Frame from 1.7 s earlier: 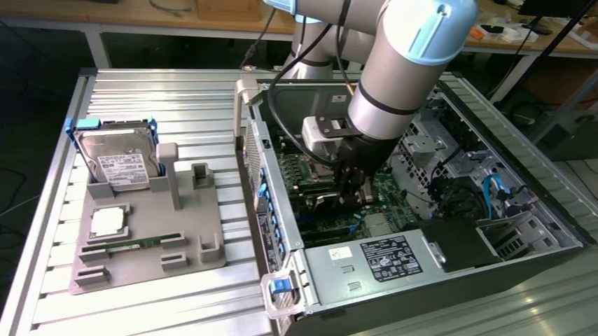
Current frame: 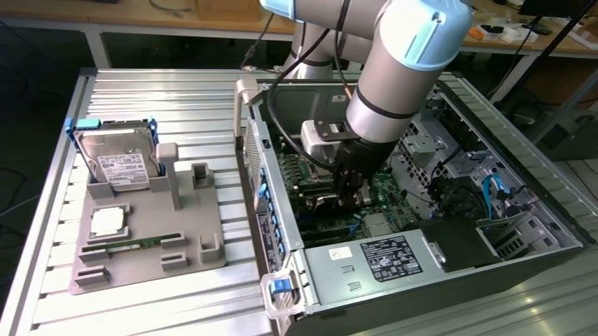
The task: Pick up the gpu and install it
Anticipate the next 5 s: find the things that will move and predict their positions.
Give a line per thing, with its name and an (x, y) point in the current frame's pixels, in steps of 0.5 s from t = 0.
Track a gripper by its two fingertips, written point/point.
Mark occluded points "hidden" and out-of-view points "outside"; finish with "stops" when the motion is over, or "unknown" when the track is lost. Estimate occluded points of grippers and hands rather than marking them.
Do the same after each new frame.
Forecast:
gripper: (333, 197)/(336, 205) (332, 197)/(335, 205) (332, 197)/(335, 206) (332, 193)/(337, 208) (333, 191)/(339, 206) (334, 188)/(340, 203) (337, 183)/(343, 198) (338, 182)/(344, 198) (338, 182)/(344, 198) (340, 187)/(342, 193) (341, 190)/(341, 190)

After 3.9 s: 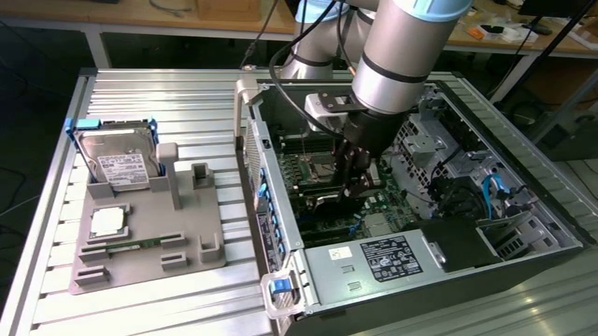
gripper: (338, 182)/(344, 198) (339, 186)/(343, 195) (341, 190)/(341, 190) (341, 190)/(341, 190) (341, 190)/(341, 190) (341, 190)/(341, 190) (337, 189)/(337, 189) (330, 191)/(330, 192) (323, 192)/(323, 192) (314, 192)/(315, 193) (311, 192)/(311, 192)

